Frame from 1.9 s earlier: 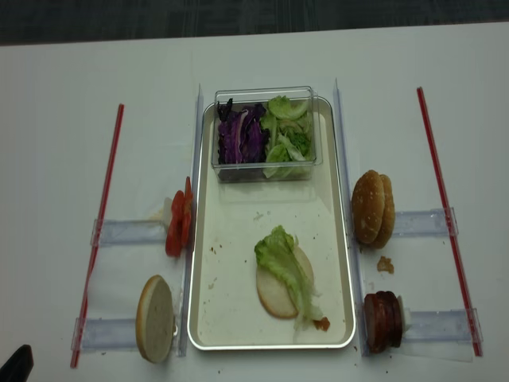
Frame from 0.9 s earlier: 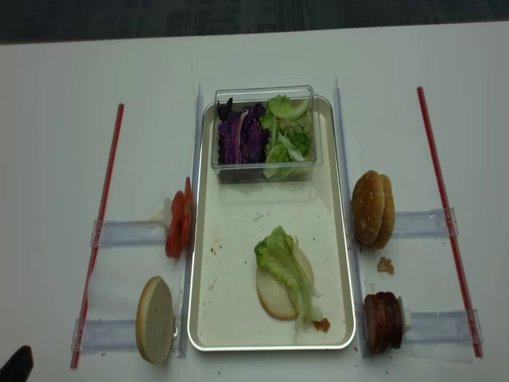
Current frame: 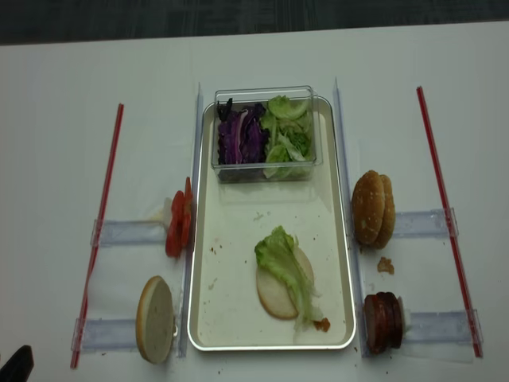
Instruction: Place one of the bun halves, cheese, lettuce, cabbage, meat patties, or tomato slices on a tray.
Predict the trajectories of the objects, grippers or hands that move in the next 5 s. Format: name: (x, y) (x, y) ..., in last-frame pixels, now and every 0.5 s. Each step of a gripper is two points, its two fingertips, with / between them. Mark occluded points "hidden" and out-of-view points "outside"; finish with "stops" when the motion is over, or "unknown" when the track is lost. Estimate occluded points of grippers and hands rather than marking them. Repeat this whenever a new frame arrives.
robot's right gripper: outside outside outside (483, 252)/outside (470, 253)/outside (432, 290)/(481, 289) (367, 322)/(415, 316) (345, 318)/(390, 312) (341, 316)/(385, 310) (339, 318)/(383, 312) (337, 320)/(381, 314)

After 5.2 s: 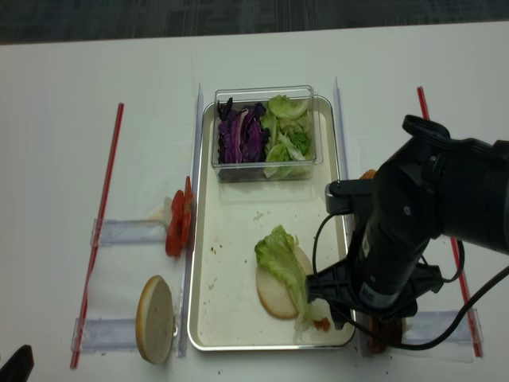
round meat patty slice: (375, 323) (375, 323) (375, 323) (375, 324) (375, 325) (375, 325) (377, 327) (367, 319) (353, 309) (334, 299) (305, 284)
robot's right gripper: (336, 321)/(379, 316) (336, 322)/(379, 316) (346, 323)/(379, 318) (359, 325)/(383, 321) (369, 324)/(378, 322) (370, 323)/(378, 322) (376, 325)/(384, 324) (381, 322)/(389, 321) (381, 316)/(390, 315) (329, 289)/(337, 288) (285, 290)/(292, 290)

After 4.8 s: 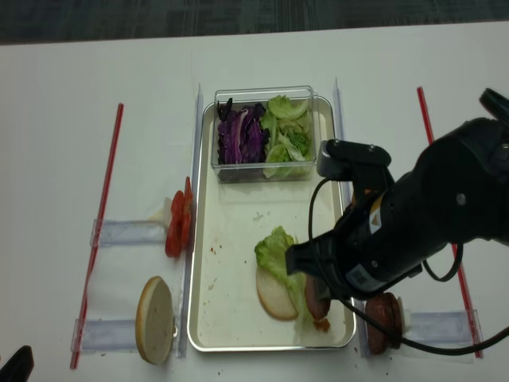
round meat patty slice: (317, 293) (286, 270) (271, 265) (273, 269) (275, 265) (277, 266) (281, 267) (284, 270) (288, 274) stops
robot's right gripper: (306, 290)/(313, 290) (261, 271)/(268, 271) (252, 264)/(258, 265) (252, 266)/(257, 268) (256, 261)/(261, 262) (260, 262)/(265, 264) (264, 266)/(270, 267) (263, 263)/(273, 266) (252, 260)/(283, 270) (257, 259)/(290, 267) (264, 255)/(299, 261)

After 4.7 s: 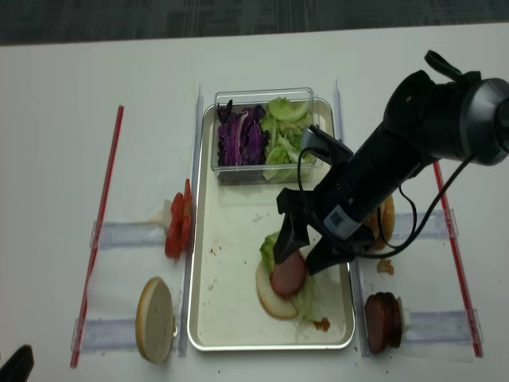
robot's right gripper: (256, 256)/(290, 264) (267, 244)/(304, 250) (304, 201)/(345, 201) (332, 148)/(375, 143) (402, 118)/(442, 117) (456, 108)/(497, 104) (474, 115)/outside outside outside outside outside

